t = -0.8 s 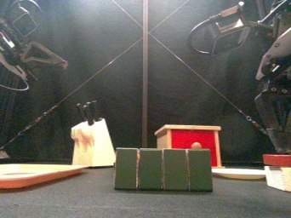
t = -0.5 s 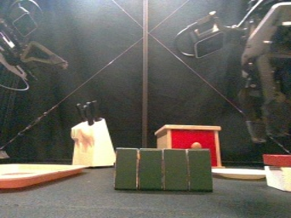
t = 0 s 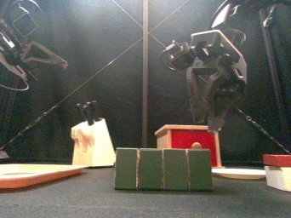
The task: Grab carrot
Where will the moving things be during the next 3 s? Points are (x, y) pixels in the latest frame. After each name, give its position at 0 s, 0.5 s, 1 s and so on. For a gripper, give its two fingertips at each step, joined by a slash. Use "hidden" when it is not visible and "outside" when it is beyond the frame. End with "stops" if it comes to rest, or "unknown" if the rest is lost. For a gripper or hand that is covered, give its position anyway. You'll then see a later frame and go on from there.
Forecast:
right gripper: (198, 122)/(214, 132) (169, 122)/(191, 132) (142, 127)/(170, 136) (131, 151)/(159, 155) (132, 165)/(161, 168) (134, 167)/(159, 170) (139, 167)/(151, 169)

